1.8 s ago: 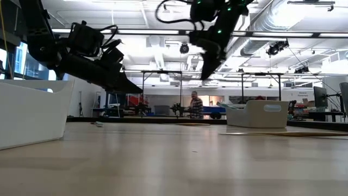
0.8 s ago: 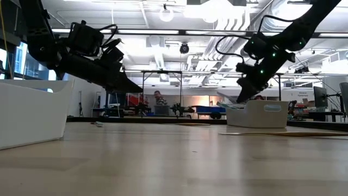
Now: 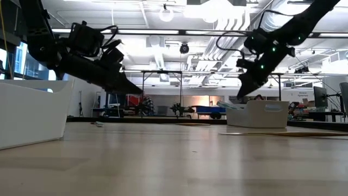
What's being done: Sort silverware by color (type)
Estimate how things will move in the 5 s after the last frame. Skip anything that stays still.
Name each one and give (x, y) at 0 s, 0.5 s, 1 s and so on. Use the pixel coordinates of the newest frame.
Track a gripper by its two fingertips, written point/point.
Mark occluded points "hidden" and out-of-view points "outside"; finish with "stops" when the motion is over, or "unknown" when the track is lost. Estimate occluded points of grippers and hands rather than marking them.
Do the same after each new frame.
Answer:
yellow-handled knife: (287, 134) (287, 134) (287, 134) (287, 134) (287, 134) (287, 134) (287, 134) (284, 134) (259, 126) (196, 91) (169, 50)
robot's left gripper: (142, 92)/(142, 92) (141, 95)/(141, 95) (142, 94)/(142, 94) (135, 102)/(135, 102) (118, 113)/(117, 113) (133, 92)/(132, 92) (131, 97)/(130, 96) (130, 97)/(130, 97) (131, 97)/(131, 97) (136, 90)/(135, 89) (149, 62)/(148, 56)
robot's right gripper: (238, 98)/(240, 97) (232, 89)/(233, 90) (231, 86)/(233, 87) (210, 86)/(211, 87) (218, 98)/(219, 98) (252, 101)/(250, 104) (273, 124)/(270, 125) (289, 141)/(286, 140) (249, 124)/(249, 124) (191, 93)/(191, 93) (167, 45)/(167, 45)

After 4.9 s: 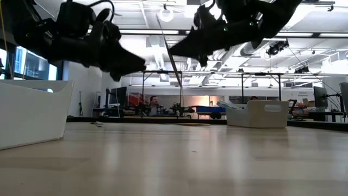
yellow-handled knife: (169, 52) (167, 44) (166, 36) (157, 33) (136, 39) (89, 23) (32, 27) (18, 43) (19, 47) (15, 52) hidden
robot's left gripper: (146, 67)/(145, 62) (162, 45)/(163, 38) (169, 41)/(170, 37) (169, 42)/(169, 41) (143, 54)/(143, 53) (93, 35)/(93, 34) outside outside outside outside outside
robot's right gripper: (169, 52)/(169, 52) (165, 32)/(165, 32) (165, 27)/(165, 27) (165, 28)/(165, 29) (183, 51)/(184, 52) (191, 60)/(191, 60) (192, 58)/(192, 58) stops

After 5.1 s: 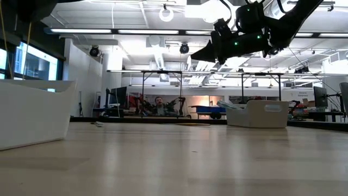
green-handled knife: hidden hidden hidden hidden hidden hidden (78, 128) (99, 128) (108, 129) (109, 129) (115, 129)
white plastic bin: (34, 113) (34, 113) (34, 113) (34, 113) (34, 113) (34, 113) (27, 111) stops
robot's left gripper: outside outside (71, 62)/(71, 62) (82, 91)/(73, 87) (72, 113)/(60, 111) (66, 131)/(53, 131) (72, 133)/(70, 134) (103, 115)/(103, 114) (113, 115)/(113, 115) (131, 101)/(131, 101) (132, 88)/(132, 88)
robot's right gripper: (192, 57)/(192, 57) (191, 56)/(191, 56) (189, 52)/(189, 52) (190, 59)/(190, 59) (194, 61)/(194, 61) (196, 59)/(196, 59) (196, 59)/(196, 59) (195, 61)/(195, 61) (183, 68)/(184, 72) (149, 92)/(153, 95) (135, 123)/(140, 124)

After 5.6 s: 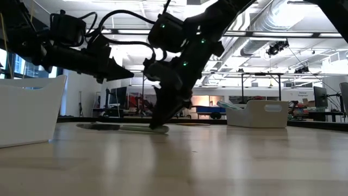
green-handled knife: (123, 128) (178, 130) (206, 133) (208, 133) (208, 132) (211, 132) (216, 128) (222, 127) (230, 134) (233, 136) (232, 129)
robot's right gripper: (160, 140)/(160, 140) (221, 144)/(221, 144) (254, 139)/(255, 137) (210, 131)/(213, 130) (213, 142)/(216, 140) (216, 146)/(219, 145) (215, 134)/(216, 134) (219, 123)/(220, 123) (227, 134)/(227, 134) (228, 145)/(233, 145) (231, 149)/(231, 149)

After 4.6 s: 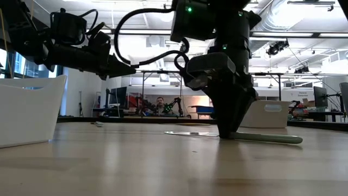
green-handled knife: (233, 136) (232, 126) (235, 120) (242, 127) (244, 137) (245, 136) (245, 136) (244, 136) (235, 136) (227, 133) (222, 129)
robot's right gripper: (229, 152)/(234, 151) (227, 138)/(227, 138) (233, 118)/(233, 118) (236, 130)/(236, 130) (236, 133)/(238, 132) (249, 121)/(254, 120) (296, 143)/(297, 140) (300, 163)/(301, 160) (286, 149)/(287, 148) (275, 139)/(276, 139) (262, 122)/(263, 122)

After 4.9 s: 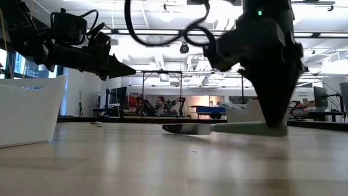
green-handled knife: (225, 129) (209, 131) (197, 131) (188, 130) (183, 130) (181, 129) (179, 129) (180, 124) (185, 114) (224, 77) (322, 31)
robot's left gripper: (136, 72)/(136, 72) (136, 71)/(136, 71) (133, 87)/(131, 86) (140, 113)/(133, 112) (143, 131)/(137, 132) (135, 133)/(135, 133) (136, 132)/(136, 132) (138, 129)/(138, 129) (142, 120)/(142, 120) (146, 87)/(140, 85) (145, 75)/(141, 73)
robot's right gripper: (271, 129)/(272, 128) (255, 133)/(255, 133) (237, 132)/(237, 132) (234, 132)/(234, 132) (228, 131)/(228, 131) (222, 131)/(222, 131) (210, 118)/(216, 118) (204, 134)/(208, 133) (207, 134)/(207, 134) (241, 98)/(241, 98) outside

